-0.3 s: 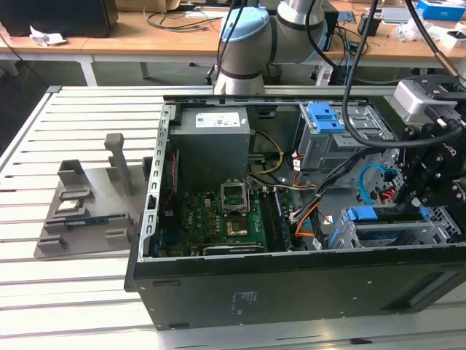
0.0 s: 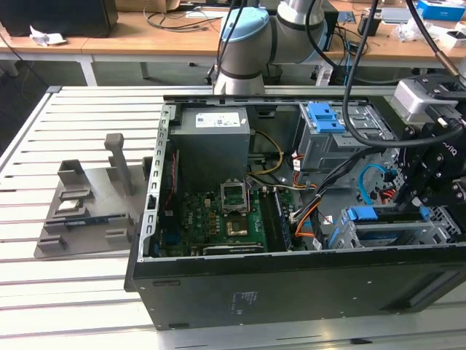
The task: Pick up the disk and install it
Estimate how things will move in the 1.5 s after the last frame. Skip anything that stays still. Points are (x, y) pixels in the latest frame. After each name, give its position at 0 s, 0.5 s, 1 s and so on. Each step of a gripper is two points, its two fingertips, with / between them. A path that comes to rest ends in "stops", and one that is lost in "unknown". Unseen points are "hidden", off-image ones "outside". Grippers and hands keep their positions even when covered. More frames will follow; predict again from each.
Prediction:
gripper: (406, 201)/(411, 209) (411, 194)/(416, 201) (422, 186)/(422, 186) (428, 178)/(428, 178)

